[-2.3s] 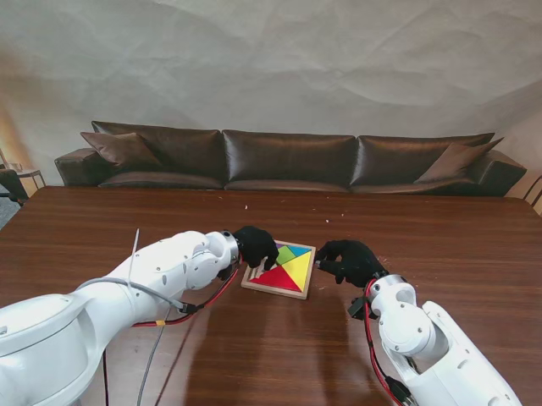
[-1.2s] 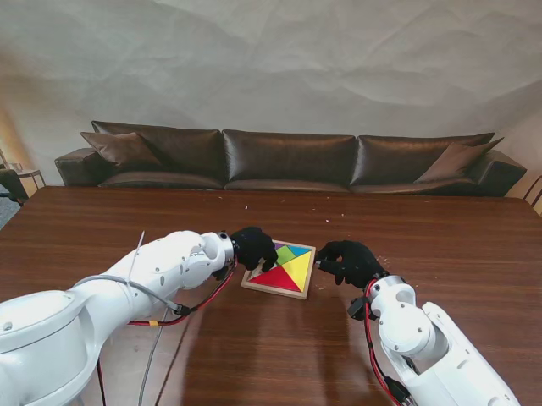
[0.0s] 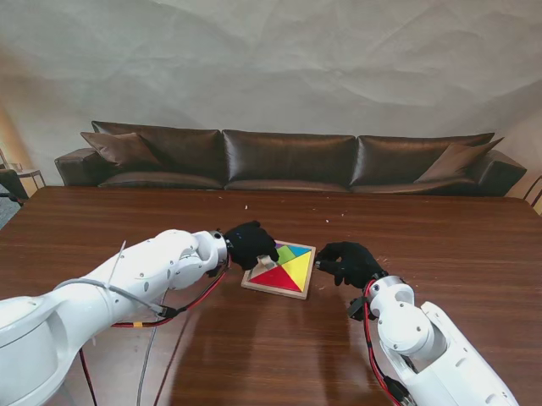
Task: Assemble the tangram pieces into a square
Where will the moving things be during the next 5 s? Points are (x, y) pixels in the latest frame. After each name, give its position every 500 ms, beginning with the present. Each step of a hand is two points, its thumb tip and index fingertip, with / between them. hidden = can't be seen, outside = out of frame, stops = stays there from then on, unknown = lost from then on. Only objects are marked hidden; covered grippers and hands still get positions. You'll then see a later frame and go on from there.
left robot hand: (253, 266)/(276, 260) (242, 271)/(251, 269) (242, 274)/(253, 271) (243, 275)/(257, 271) (244, 276)/(261, 269) (245, 276)/(264, 268) (245, 274)/(262, 265) (238, 266)/(252, 255) (223, 254)/(234, 241) (210, 249)/(217, 232) (206, 246)/(210, 226)

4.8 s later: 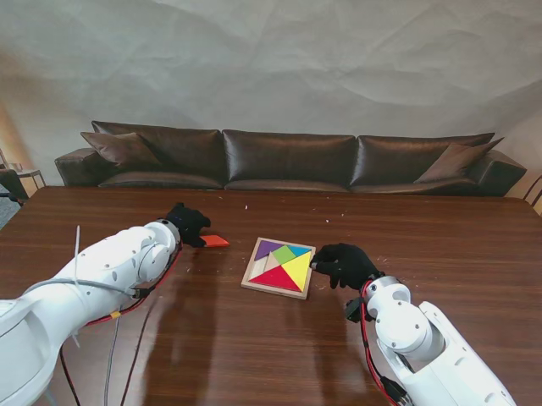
orange parallelogram: (213, 241) (213, 241) (213, 241) (213, 242) (213, 243) (216, 245) (217, 247) (218, 248) (218, 249) (221, 250) (223, 250)
left robot hand: (204, 245)/(209, 225) (209, 248)/(213, 229) (209, 249)/(213, 232) (209, 250)/(214, 234) (208, 250)/(214, 236) (211, 252)/(215, 239) (212, 254)/(216, 241) (213, 256)/(216, 242) (214, 256)/(217, 243) (216, 257)/(219, 244) (217, 255)/(222, 243)

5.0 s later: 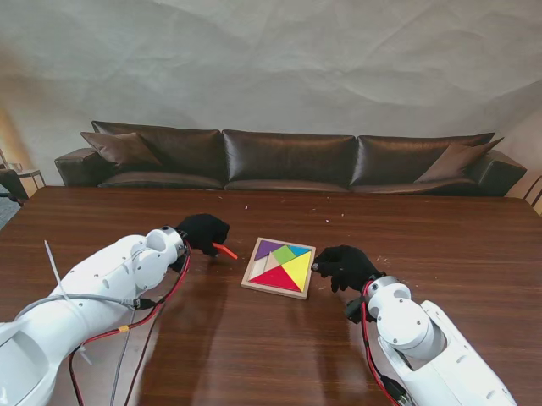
orange parallelogram: (223, 250) (229, 255) (239, 259) (249, 261) (253, 265) (253, 265) (254, 262) stops
left robot hand: (217, 255)/(222, 243) (222, 258)/(230, 248) (232, 259)/(242, 251) (243, 260)/(253, 253) (246, 263)/(257, 257) (248, 261)/(258, 256) (248, 259)/(258, 254) (248, 257)/(259, 253) (249, 257)/(260, 254) (250, 256)/(263, 257) (251, 257)/(266, 259)

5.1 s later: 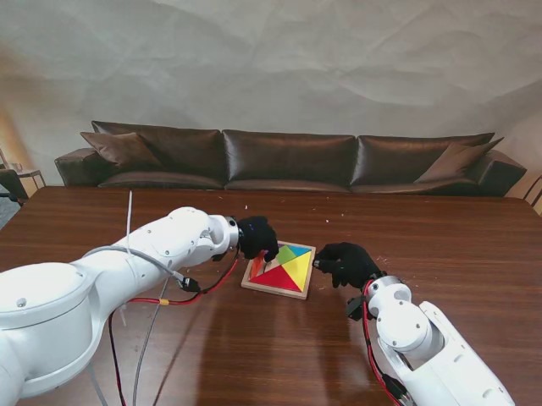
left robot hand: (252, 257)/(267, 260) (252, 258)/(268, 261) (252, 260)/(269, 260) (253, 260)/(273, 257) (252, 259)/(268, 254) (250, 259)/(264, 251) (248, 259)/(262, 249) (247, 260)/(262, 251) (247, 262)/(263, 251) (246, 264)/(263, 253) (245, 263)/(261, 248)

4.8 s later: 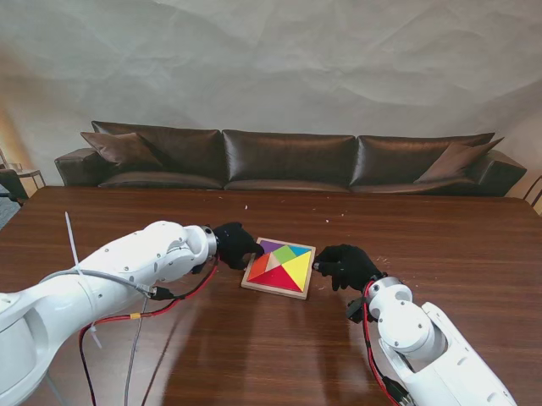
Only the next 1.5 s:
left robot hand: (244, 266)/(262, 254) (247, 258)/(259, 238) (235, 266)/(244, 241) (226, 271)/(232, 244)
right robot hand: (314, 266)/(316, 261) (317, 261)/(319, 254) (320, 263)/(318, 247) (322, 265)/(318, 242)

